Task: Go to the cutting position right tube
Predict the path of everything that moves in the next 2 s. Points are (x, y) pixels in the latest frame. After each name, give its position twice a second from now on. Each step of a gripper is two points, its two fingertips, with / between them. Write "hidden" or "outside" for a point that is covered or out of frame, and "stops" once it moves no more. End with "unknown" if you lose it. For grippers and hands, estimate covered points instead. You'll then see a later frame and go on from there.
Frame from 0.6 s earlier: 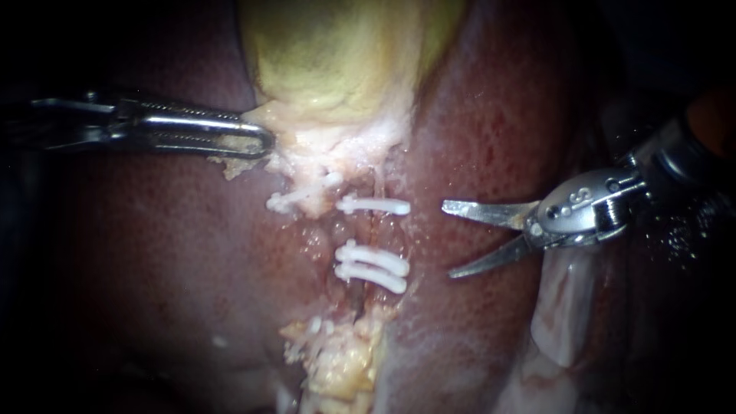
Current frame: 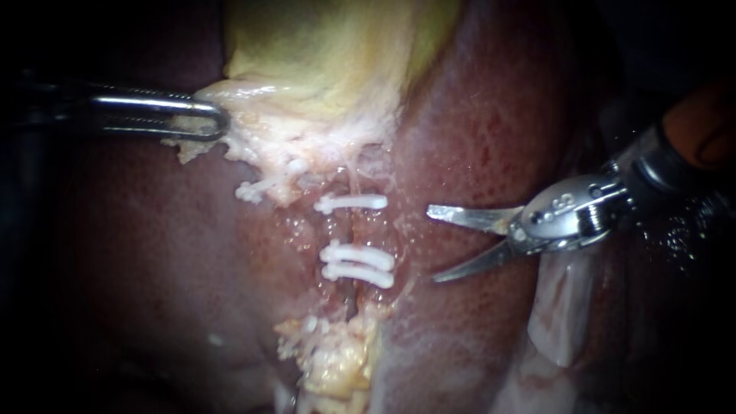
right gripper: (427, 212)/(431, 281) (354, 212)/(344, 262) (335, 215)/(327, 266) (297, 218)/(303, 274) (282, 221)/(287, 276)

